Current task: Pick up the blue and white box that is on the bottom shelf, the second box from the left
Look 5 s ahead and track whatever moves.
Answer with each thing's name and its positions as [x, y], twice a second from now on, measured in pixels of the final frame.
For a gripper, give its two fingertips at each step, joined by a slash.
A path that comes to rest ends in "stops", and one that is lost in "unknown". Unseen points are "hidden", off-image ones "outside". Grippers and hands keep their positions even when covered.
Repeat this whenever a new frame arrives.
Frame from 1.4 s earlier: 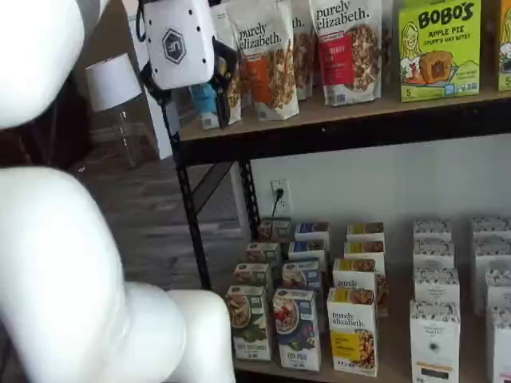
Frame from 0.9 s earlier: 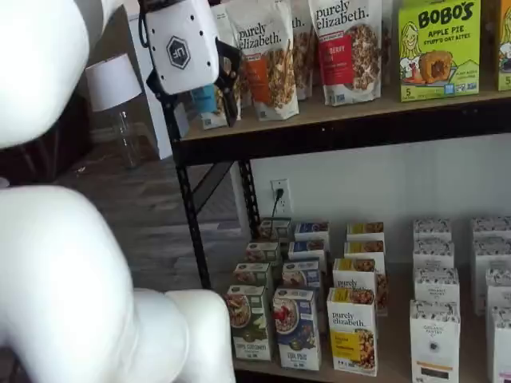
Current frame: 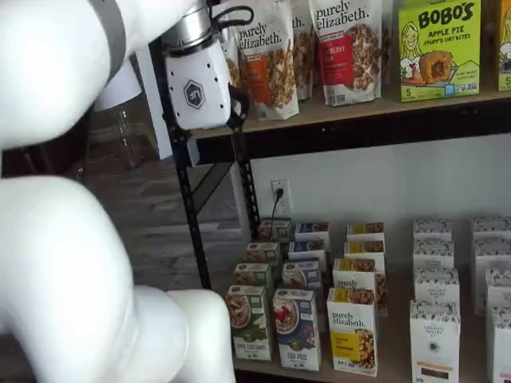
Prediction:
gripper: [196, 159]/[239, 154] [202, 181]/[243, 176] [210, 211]/[249, 208] [220, 239]/[257, 239] [228, 264]/[263, 265] [230, 276]/[264, 279] [235, 285]/[267, 288] [240, 290]/[271, 292] [248, 295]/[279, 296] [256, 301]/[286, 302] [259, 306]/[289, 307]

